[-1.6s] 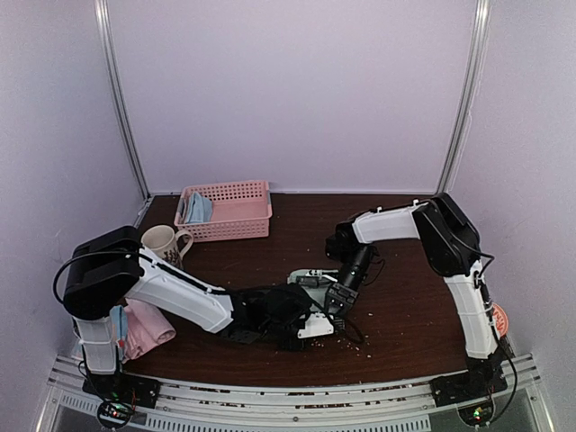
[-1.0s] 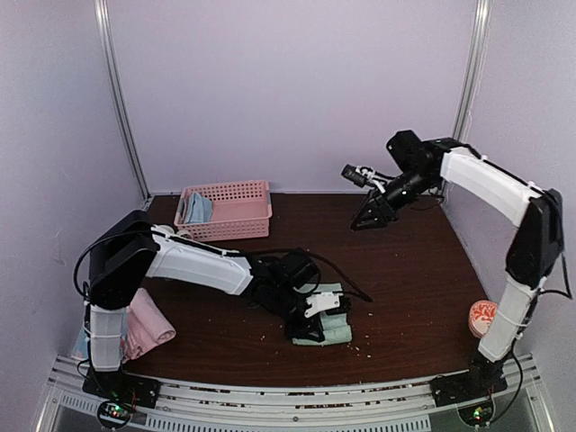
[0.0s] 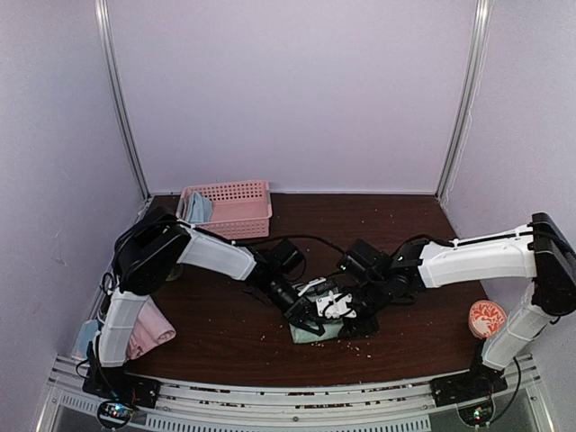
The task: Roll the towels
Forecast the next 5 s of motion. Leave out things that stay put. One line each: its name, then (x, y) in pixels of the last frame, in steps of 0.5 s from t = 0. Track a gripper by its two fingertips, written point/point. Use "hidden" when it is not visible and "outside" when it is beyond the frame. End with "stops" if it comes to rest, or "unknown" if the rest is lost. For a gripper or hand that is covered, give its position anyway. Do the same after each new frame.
green towel: (317, 315) (314, 319) (311, 324) (309, 323) (310, 323) (310, 323) (314, 321) (315, 318) (312, 315) (309, 314) (305, 325)
robot's left gripper: (321, 334)/(322, 334) (316, 328)/(319, 332) (278, 275)/(286, 282) (297, 294)/(302, 313) (302, 331)/(303, 350) (304, 341)/(304, 346) (307, 337)/(307, 340) (309, 332)/(310, 334) (310, 332)/(310, 333) (309, 331)/(310, 332) (280, 268)/(288, 275)
robot's right gripper: (338, 339)/(334, 320) (330, 336)/(329, 333) (326, 345)/(325, 343) (321, 342)/(321, 341) (321, 342)/(321, 341) (325, 340)/(322, 337) (340, 237)/(339, 229) (344, 305)/(333, 286) (334, 342)/(329, 322) (323, 333)/(321, 327) (317, 341)/(316, 338)

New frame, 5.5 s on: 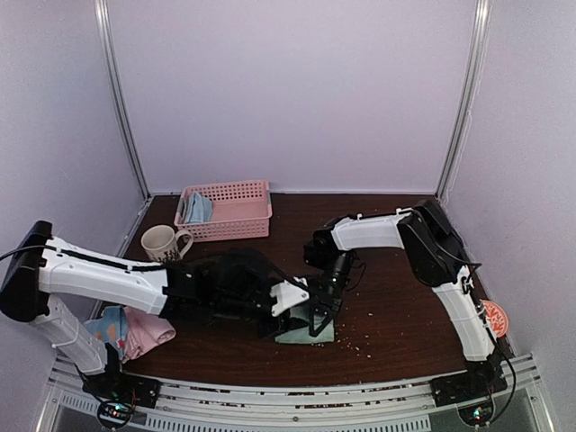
green towel: (304, 323) (306, 322) (309, 320) (320, 320) (321, 314) (320, 312) (316, 314) (311, 317) (308, 318) (308, 322) (308, 324)
robot's left gripper: (304, 304)/(308, 323) (300, 326)/(302, 345) (304, 330)/(305, 337) (319, 332)/(320, 337) (319, 323)/(320, 325) (319, 322)/(320, 323) (318, 322)/(320, 323) (289, 301)/(296, 307) (265, 278)/(275, 293) (302, 323)/(304, 344) (303, 325)/(304, 338)
robot's right gripper: (314, 336)/(314, 335) (314, 336)/(314, 335) (319, 333)/(318, 329) (340, 227)/(353, 213) (371, 211)/(376, 191) (350, 330)/(345, 308) (333, 323)/(331, 313) (323, 324)/(322, 320) (319, 324)/(318, 322) (318, 331)/(318, 330) (318, 332)/(318, 331)

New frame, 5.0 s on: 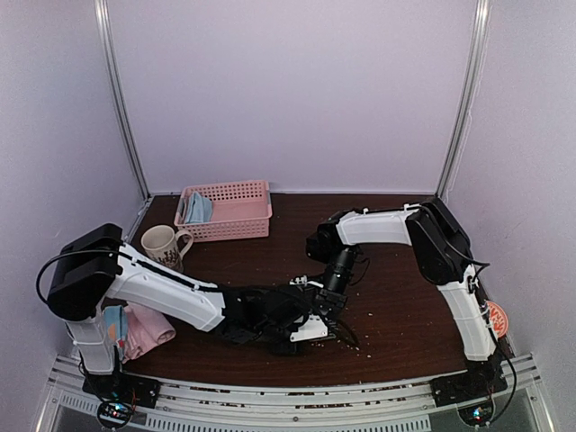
green towel: (308, 324) (310, 326) (318, 318) (319, 316) (318, 317) (312, 318) (301, 321) (298, 326) (298, 327) (301, 333) (311, 336)
robot's left gripper: (303, 324)/(304, 339) (304, 330)/(305, 338) (313, 320)/(315, 325) (312, 320)/(314, 322) (312, 321)/(314, 323) (306, 319)/(310, 324) (276, 304)/(287, 314) (243, 281)/(258, 291) (245, 257)/(258, 272) (304, 322)/(306, 345) (305, 331)/(305, 354)
robot's right gripper: (318, 332)/(318, 331) (324, 298)/(323, 291) (355, 220)/(352, 207) (345, 328)/(337, 311) (330, 326)/(325, 304) (319, 322)/(317, 312) (311, 325)/(308, 317) (309, 329)/(306, 323) (308, 330)/(307, 326) (313, 336)/(313, 334) (317, 336)/(318, 336)

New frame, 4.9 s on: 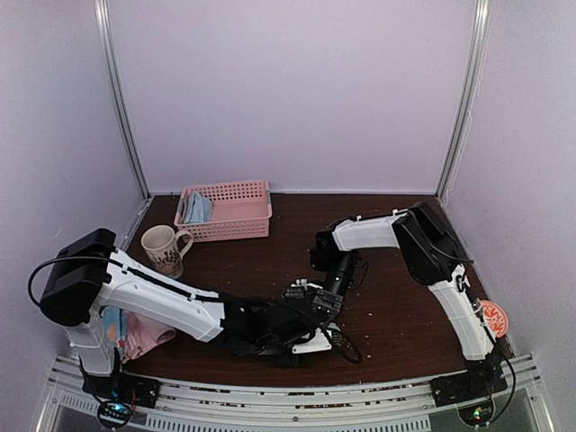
green towel: (311, 336) (314, 335) (315, 333) (318, 320) (317, 294) (295, 232) (255, 203) (223, 203) (207, 208) (206, 211) (203, 212)
robot's left gripper: (304, 330)/(304, 353) (309, 327)/(309, 348) (311, 328)/(312, 336) (311, 325)/(311, 332) (313, 297)/(315, 303) (289, 229)/(293, 233) (254, 202)/(258, 203) (217, 200)/(221, 200) (211, 207)/(215, 207) (213, 217)/(216, 217) (210, 217)/(213, 217)
robot's right gripper: (317, 336)/(318, 336) (320, 334)/(321, 336) (319, 330)/(324, 333) (343, 266)/(351, 262) (355, 266)/(371, 250) (353, 260)/(370, 243) (352, 265)/(368, 248) (352, 271)/(367, 256) (352, 275)/(367, 260) (353, 278)/(367, 263) (353, 281)/(367, 266)

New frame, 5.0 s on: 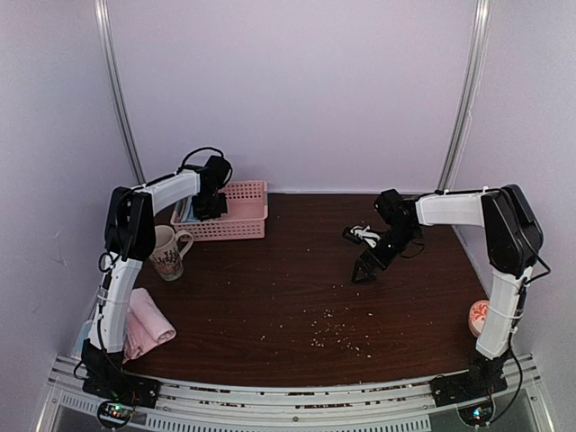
green towel: (203, 212) (203, 212) (205, 212) (219, 210) (221, 210) (221, 210) (221, 210) (212, 210) (203, 209) stops
robot's left gripper: (210, 217)/(213, 217) (206, 219)/(216, 217) (204, 216)/(215, 215) (203, 210)/(214, 209) (218, 207)/(230, 207) (237, 208)/(248, 209) (246, 209)/(250, 209) (228, 218)/(233, 218) (214, 217)/(220, 217) (217, 185)/(224, 185) (191, 186)/(198, 185)

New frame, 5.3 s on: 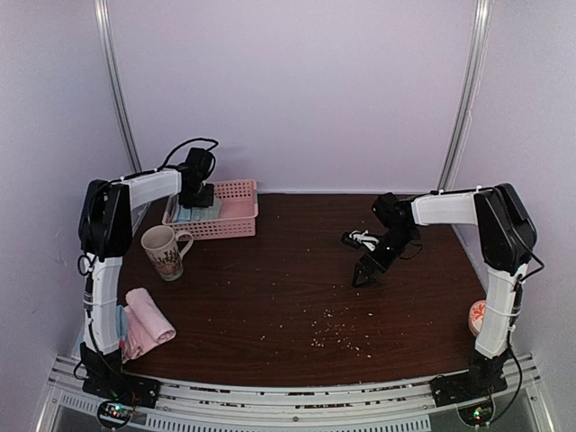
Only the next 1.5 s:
robot's left gripper: (196, 201)/(203, 201) (203, 209)/(210, 209) (204, 202)/(211, 202) (197, 166)/(208, 167)
robot's right gripper: (354, 286)/(368, 271) (354, 286)/(367, 271) (354, 285)/(367, 271) (368, 218)/(389, 200)

